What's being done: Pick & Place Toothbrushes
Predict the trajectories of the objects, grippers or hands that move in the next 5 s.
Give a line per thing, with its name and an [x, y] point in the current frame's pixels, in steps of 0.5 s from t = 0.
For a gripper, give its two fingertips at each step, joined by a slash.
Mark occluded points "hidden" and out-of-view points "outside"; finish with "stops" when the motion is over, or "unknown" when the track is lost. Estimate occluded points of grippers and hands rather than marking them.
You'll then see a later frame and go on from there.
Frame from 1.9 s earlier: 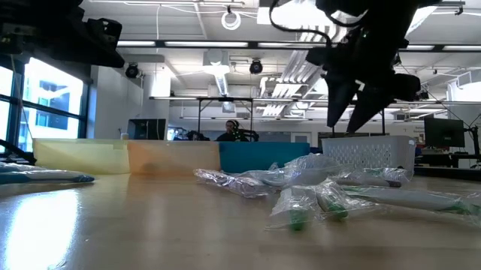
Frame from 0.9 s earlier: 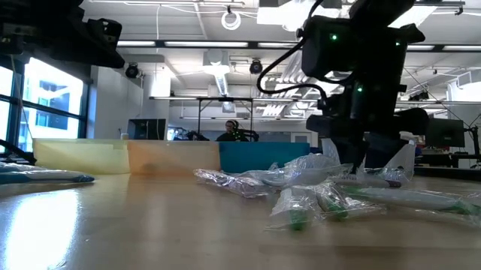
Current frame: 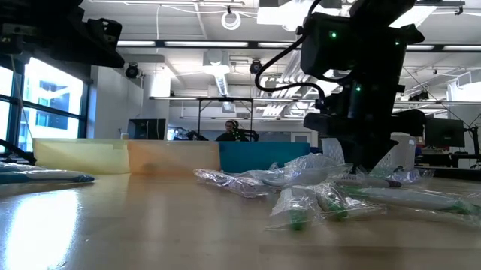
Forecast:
wrapped dark blue and white toothbrush: [356, 181] [359, 172] [321, 104] [272, 68] [265, 84] [268, 114] [271, 127] hidden hidden hidden hidden
robot's right gripper: [357, 186]/[360, 186] [355, 172]/[355, 172] [305, 100]/[305, 100] [267, 63]/[267, 63] [262, 75]/[262, 76] [265, 117]/[265, 117] [273, 129]/[273, 129] [269, 129]/[275, 130] [252, 82]/[255, 87] [256, 42]/[256, 47] outside/[245, 1]

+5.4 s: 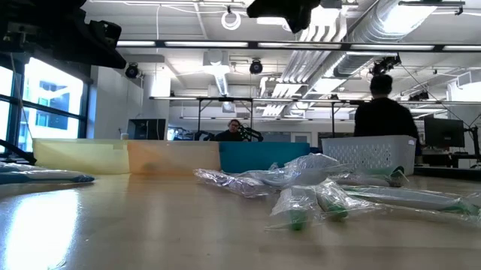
wrapped green and white toothbrush: [326, 195] [326, 195] [326, 195] [326, 195] [326, 195] [326, 195] [322, 195] [304, 192] [296, 191] [285, 188] [281, 185]
wrapped green and white toothbrush: [298, 198] [298, 198] [298, 198] [298, 198] [298, 198] [298, 198] [295, 198] [280, 196] [276, 195] [269, 194] [260, 194]
wrapped green and white toothbrush: [387, 196] [387, 196] [387, 196] [387, 196] [387, 196] [387, 196] [384, 195] [369, 193] [358, 192] [346, 190] [339, 187]
wrapped blue and white toothbrush: [242, 183] [242, 183] [242, 183] [242, 183] [242, 183] [242, 183] [240, 183] [232, 182] [228, 182] [221, 182] [216, 182]
robot's left gripper: [124, 64]/[124, 64] [124, 65]/[124, 65] [124, 64]/[124, 64] [124, 64]/[124, 64] [124, 65]/[124, 65] [119, 73]/[119, 73] stops
robot's right gripper: [248, 12]/[248, 12] [311, 57]/[311, 57] [325, 92]/[325, 92] [325, 128]/[325, 129] [326, 140]/[326, 140] [307, 136]/[317, 139] [322, 181]/[341, 182] [309, 179]/[328, 181] [298, 177]/[315, 180] [273, 170]/[287, 174] [272, 174]/[285, 176]

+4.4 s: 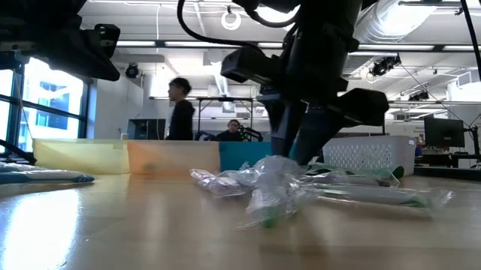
wrapped green and white toothbrush: [286, 188] [282, 186] [291, 181] [322, 148] [345, 103] [356, 94] [351, 102] [354, 126] [356, 141] hidden hidden
wrapped green and white toothbrush: [271, 194] [262, 194] [270, 192] [313, 186] [319, 197] stops
wrapped green and white toothbrush: [347, 191] [341, 188] [337, 184] [340, 187] stops
wrapped blue and white toothbrush: [222, 182] [217, 182] [218, 184] [236, 187] stops
robot's right gripper: [279, 171]/[292, 175] [270, 169]/[283, 172] [271, 187]/[280, 188] [279, 146]/[282, 147] [321, 108]/[322, 108] [340, 95]/[341, 94] [346, 99]/[347, 99] [347, 121]/[347, 121] [358, 138]/[361, 135] [340, 128]/[346, 124] [295, 114]/[299, 116]

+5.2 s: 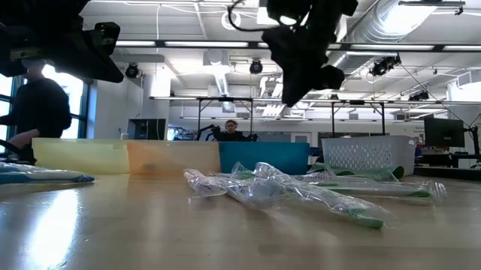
wrapped green and white toothbrush: [319, 197] [319, 197] [319, 197] [319, 197] [319, 197] [319, 197] [319, 197] [321, 196] [330, 196] [338, 194] [342, 166]
robot's right gripper: [285, 104]/[289, 107] [281, 80]/[281, 80] [288, 77]/[289, 77] [277, 65]/[277, 65] [291, 99]/[292, 99] [284, 110]/[285, 111] [269, 130]/[288, 139] [289, 172]/[308, 176] [297, 200]/[317, 202] [312, 212]/[317, 212] [314, 167]/[316, 168]

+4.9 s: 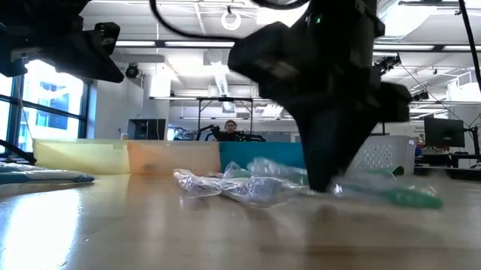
wrapped green and white toothbrush: [347, 185] [322, 87] [343, 66] [339, 78] [345, 87] [352, 107] [358, 135] [355, 142] stops
robot's right gripper: [316, 192]/[318, 192] [302, 95]/[303, 96] [338, 72]/[339, 73] [343, 82]/[343, 82] [348, 88]/[349, 87] [362, 112]/[362, 111] [368, 133]/[369, 132] [367, 135]/[371, 131] [364, 134]/[369, 128] [335, 113]/[340, 109] [308, 106]/[312, 108]

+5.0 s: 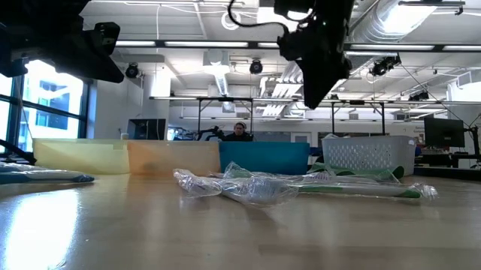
wrapped green and white toothbrush: [332, 187] [332, 187] [332, 187] [332, 187] [332, 187] [333, 187] [335, 187] [326, 156] [313, 113] [305, 74] [325, 64]
robot's right gripper: [309, 108]/[314, 109] [282, 70]/[285, 77] [287, 70]/[291, 79] [319, 132]/[323, 136] [336, 146]/[341, 149] [341, 174]/[349, 174] [343, 202]/[351, 197] [348, 201]/[351, 200] [359, 182]/[359, 182] [312, 74]/[312, 74] [342, 76]/[342, 76]

